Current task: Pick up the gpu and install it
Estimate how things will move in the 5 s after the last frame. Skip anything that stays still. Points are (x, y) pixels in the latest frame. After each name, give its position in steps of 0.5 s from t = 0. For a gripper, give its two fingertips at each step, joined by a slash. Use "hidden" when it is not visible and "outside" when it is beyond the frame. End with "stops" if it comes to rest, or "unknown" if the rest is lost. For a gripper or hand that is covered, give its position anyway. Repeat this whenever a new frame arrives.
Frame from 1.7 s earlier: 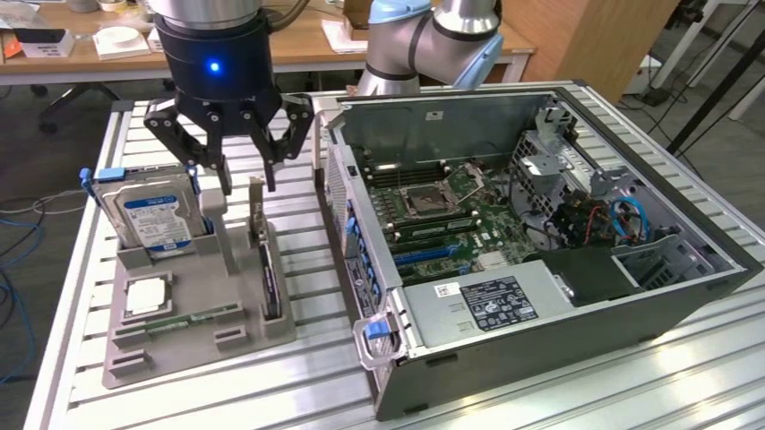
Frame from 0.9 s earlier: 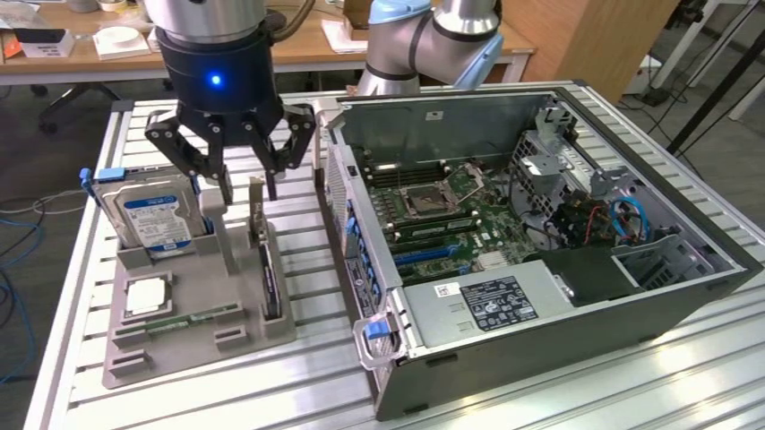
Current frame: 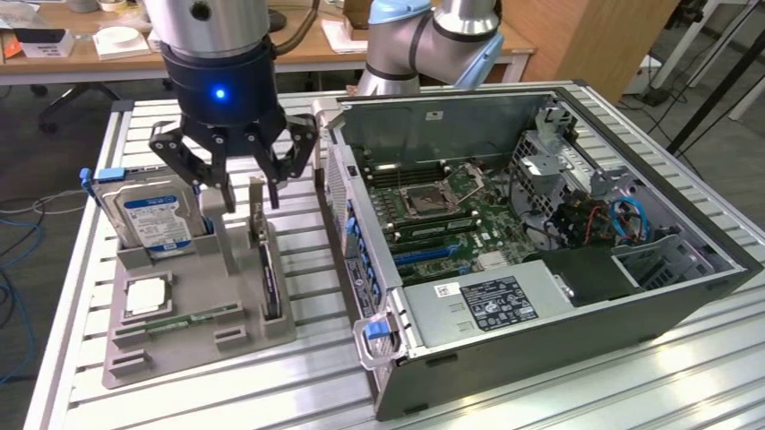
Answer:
gripper: (273, 204)/(234, 208) (276, 208)/(237, 211) (278, 213)/(240, 216) (279, 215)/(241, 219) (279, 215)/(241, 219) (280, 218)/(242, 222) (280, 222)/(243, 226) (281, 226)/(244, 230) (281, 230)/(245, 234) (282, 233)/(246, 237) (282, 236)/(247, 240)

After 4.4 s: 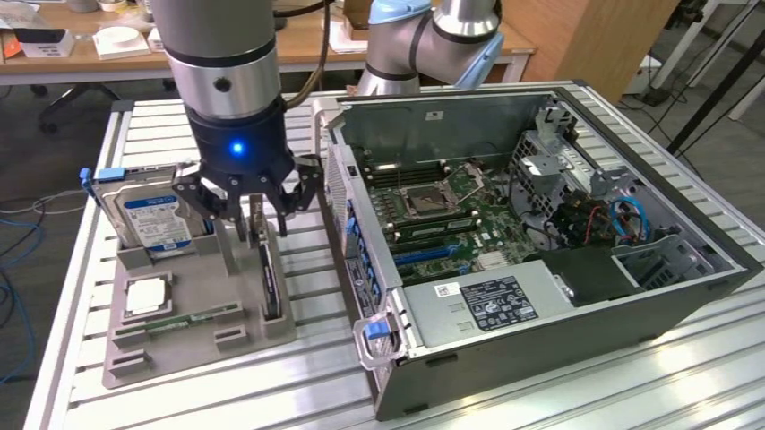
gripper: (282, 232)/(246, 236) (282, 236)/(246, 240) (283, 238)/(247, 242) (283, 240)/(247, 244) (283, 240)/(248, 244) (283, 243)/(248, 247) (284, 246)/(249, 250) (284, 248)/(250, 252) (284, 250)/(250, 254) stops

